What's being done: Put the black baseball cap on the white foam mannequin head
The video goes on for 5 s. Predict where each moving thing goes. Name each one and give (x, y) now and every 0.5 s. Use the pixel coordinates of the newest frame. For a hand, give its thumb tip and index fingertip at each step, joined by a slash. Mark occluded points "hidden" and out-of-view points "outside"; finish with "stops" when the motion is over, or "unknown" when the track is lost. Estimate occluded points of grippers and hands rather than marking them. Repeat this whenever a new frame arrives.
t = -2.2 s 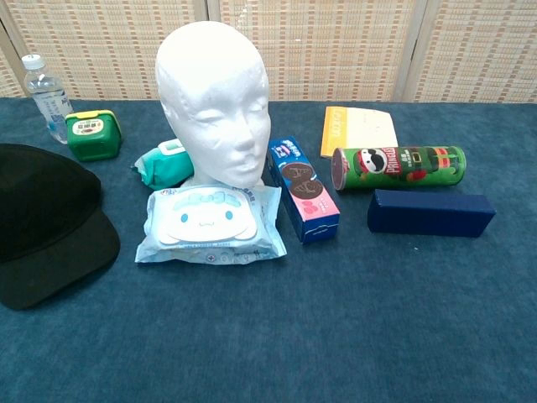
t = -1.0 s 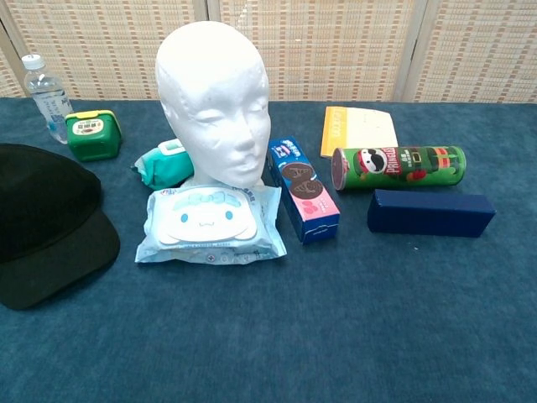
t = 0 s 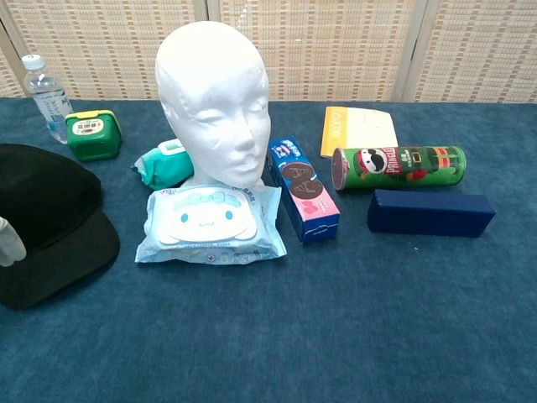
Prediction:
black baseball cap: (44, 220) (42, 217) (29, 197) (20, 184) stops
five-fingered robot hand: (0, 290)/(18, 254) (0, 269)/(7, 233) outside outside outside outside outside outside outside outside outside

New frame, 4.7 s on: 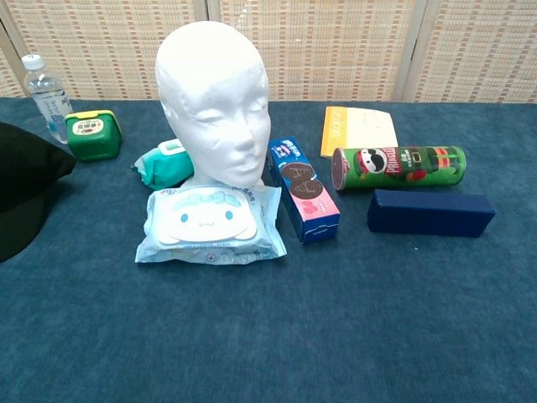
black baseball cap: (17, 183) (17, 183) (17, 182) (18, 173) (22, 160) (26, 150) (27, 143) (28, 142) (26, 141) (24, 136) (23, 128)

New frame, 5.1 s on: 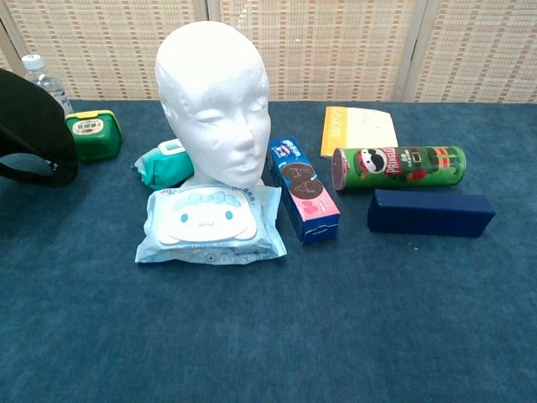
black baseball cap: (23, 126) (44, 112) (43, 79) (48, 59) (63, 45) (86, 30) (105, 22) (123, 18) (176, 14) (202, 14) (190, 17)

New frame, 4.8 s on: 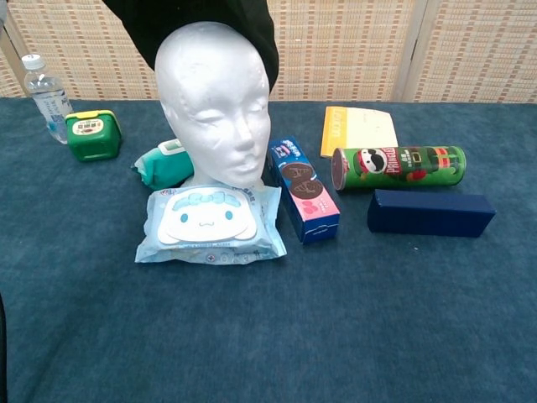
black baseball cap: (195, 14) (184, 22) (185, 32) (203, 45) (212, 59) (216, 73) stops
five-fingered robot hand: outside outside (125, 5)/(125, 0) (165, 23)/(166, 6) (178, 78)/(184, 59) (181, 132)/(192, 107) (163, 168)/(184, 110) (137, 192)/(167, 99) (94, 197)/(119, 98) (65, 196)/(84, 104) outside

